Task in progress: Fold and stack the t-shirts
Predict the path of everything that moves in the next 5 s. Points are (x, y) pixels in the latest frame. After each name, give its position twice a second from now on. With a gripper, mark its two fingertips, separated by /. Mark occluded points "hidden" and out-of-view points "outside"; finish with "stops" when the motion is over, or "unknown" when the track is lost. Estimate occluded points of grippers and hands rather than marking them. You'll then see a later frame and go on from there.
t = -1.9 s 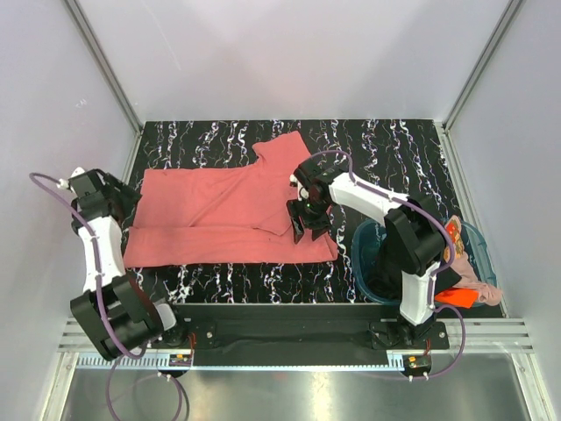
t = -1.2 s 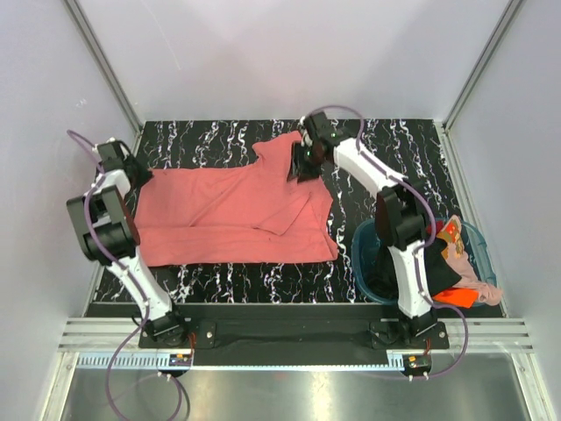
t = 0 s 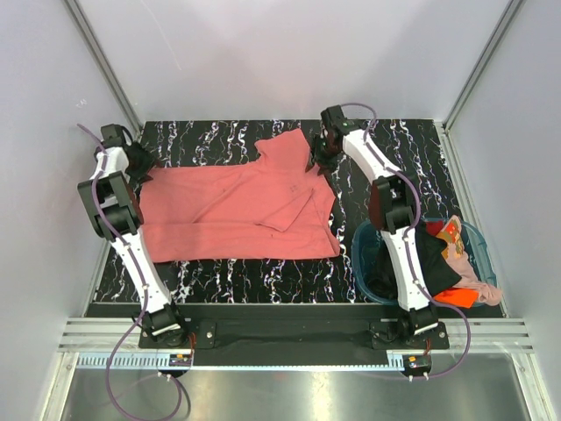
robot's left gripper: (151, 178)/(160, 167) (174, 178)/(186, 167) (197, 219)/(212, 210) (196, 219)/(211, 211) (195, 221)/(210, 213) (194, 222)/(208, 214) (193, 220)/(207, 211) (182, 214)/(198, 203) (171, 194)/(183, 183) (169, 181)/(177, 171) (164, 189)/(176, 177)
robot's right gripper: (308, 172)/(318, 174) (309, 188)/(325, 193) (283, 214)/(296, 220) (282, 218)/(292, 223) (280, 223)/(288, 228) (275, 211)/(276, 212) (265, 172)/(279, 179) (300, 179)/(317, 183) (302, 143)/(323, 145) (301, 121)/(314, 124) (297, 142)/(314, 147)

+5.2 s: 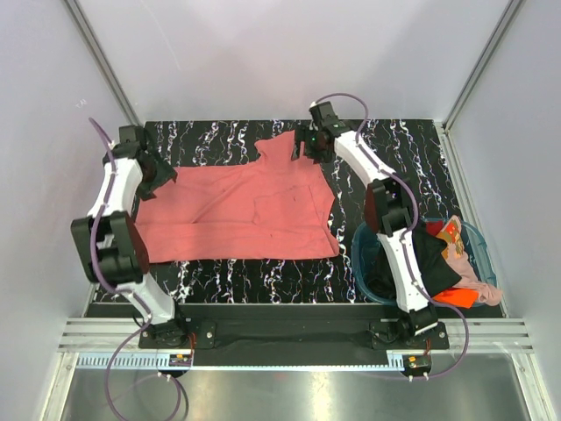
coral red t-shirt: (240, 209) (240, 209) (242, 216) (243, 222) stops
robot's left gripper: (156, 196)/(173, 182) (159, 241)/(174, 225) (154, 263)/(167, 245) (152, 282)/(163, 262) (142, 218)/(156, 200) (159, 197)/(173, 182) (165, 192)/(178, 176) (171, 187)/(182, 171) (174, 185)/(185, 168) (156, 184)/(166, 171) (141, 178)/(154, 170)
robot's right gripper: (293, 160)/(313, 162) (267, 222)/(290, 214) (278, 241)/(301, 230) (284, 259)/(308, 248) (298, 152)/(322, 152) (295, 131)/(312, 130) (304, 143)/(316, 141) (304, 147)/(314, 146) (309, 152)/(310, 152) (306, 152)/(306, 152) (299, 147)/(299, 147)

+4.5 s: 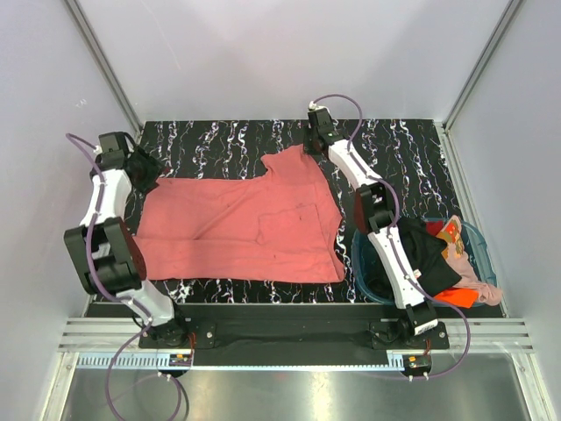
coral red t-shirt: (243, 226) (242, 226) (242, 225) (242, 224) (243, 223) (240, 233) (239, 238) (238, 244) stops
robot's left gripper: (158, 184)/(167, 171) (142, 178)/(154, 170) (148, 183)/(157, 177) (156, 180)/(156, 180) (147, 173)/(147, 173) (139, 199)/(139, 199) (132, 210)/(132, 210) (131, 223)/(131, 223) (131, 227)/(131, 227) (121, 240)/(133, 231) (145, 212)/(151, 206)
robot's right gripper: (307, 152)/(307, 152) (299, 147)/(299, 147) (300, 149)/(300, 149) (307, 141)/(307, 141) (313, 133)/(313, 133) (325, 173)/(325, 173) (334, 197)/(334, 197) (338, 214)/(338, 214) (339, 223)/(339, 223) (337, 235)/(343, 237) (308, 188)/(318, 191)

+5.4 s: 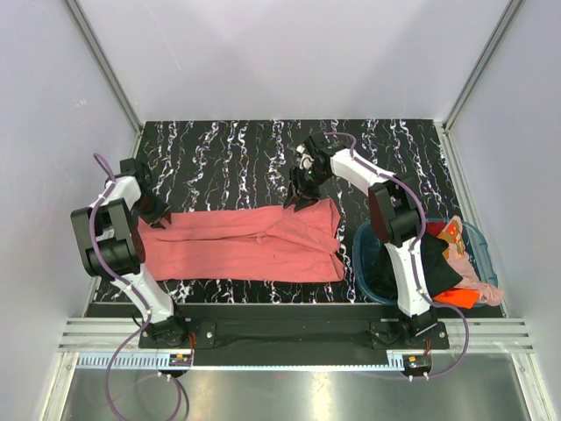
robot's left gripper: (165, 226)/(169, 222) (163, 231)/(167, 227) (161, 229)/(165, 225) (159, 227)/(164, 222) (157, 227)/(165, 221) (246, 236)/(262, 233) (279, 239)/(295, 241) (276, 249)/(290, 252) (275, 254)/(280, 255) (272, 255)/(273, 255) (266, 255)/(267, 255)
robot's right gripper: (286, 208)/(295, 210) (285, 212)/(291, 214) (283, 218)/(283, 218) (280, 253)/(280, 253) (295, 233)/(307, 234) (324, 224)/(339, 225) (328, 233)/(336, 234) (329, 240)/(336, 240) (331, 240)/(331, 240) (334, 243)/(334, 243) (330, 265)/(330, 265)

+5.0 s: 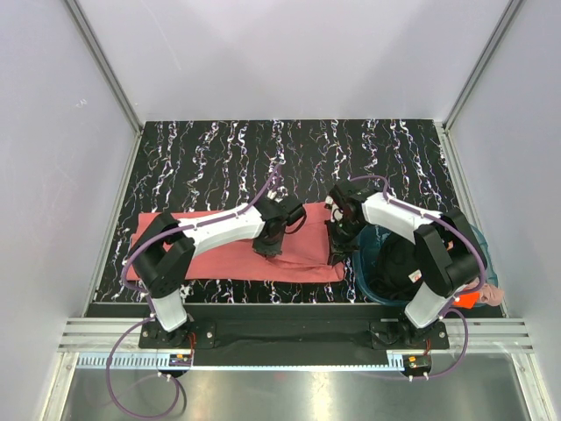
coral red t-shirt: (238, 245) (238, 245) (238, 245) (238, 245) (238, 245) (238, 245) (238, 245) (238, 245) (238, 245) (237, 232) (236, 216)
robot's left gripper: (265, 255)/(267, 256) (247, 259)/(259, 262) (180, 217)/(192, 211) (175, 227)/(181, 222) (170, 237)/(176, 233) (164, 254)/(171, 248) (154, 240)/(161, 233) (141, 257)/(149, 248) (156, 234)/(171, 219) (173, 229)/(191, 217) (181, 230)/(201, 220)
robot's right gripper: (330, 265)/(330, 265) (328, 269)/(337, 269) (302, 226)/(317, 227) (295, 226)/(307, 228) (290, 224)/(301, 227) (292, 219)/(305, 224) (267, 216)/(278, 219) (282, 227)/(295, 230) (299, 231)/(313, 236) (300, 219)/(317, 227) (295, 153)/(318, 155)

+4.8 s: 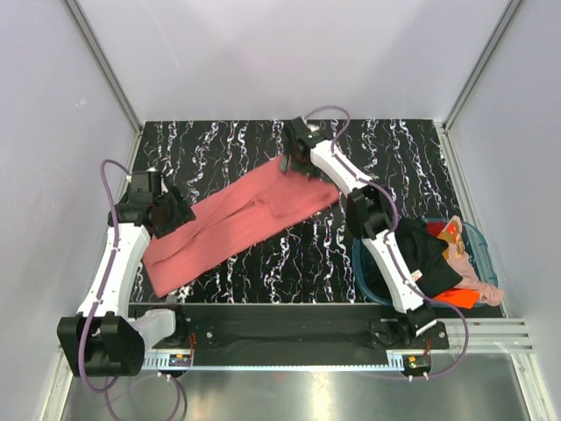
coral red t-shirt: (235, 218) (236, 214) (253, 215) (274, 216) (287, 218) (287, 218) (284, 216) (278, 213) stops
robot's left gripper: (176, 228)/(194, 217) (180, 232)/(202, 224) (186, 248)/(209, 247) (249, 255)/(272, 253) (251, 202)/(272, 194) (236, 215)/(256, 211) (215, 241)/(234, 235) (221, 259)/(240, 252) (226, 282)/(243, 275) (226, 289)/(241, 282) (232, 290)/(245, 282)
robot's right gripper: (288, 175)/(310, 179) (292, 138)/(318, 143) (308, 197)/(336, 199) (322, 203)/(351, 206) (314, 179)/(341, 185) (303, 160)/(327, 167) (288, 162)/(310, 166) (270, 149)/(290, 154) (296, 187)/(320, 188) (311, 278)/(330, 280) (306, 284)/(322, 287)

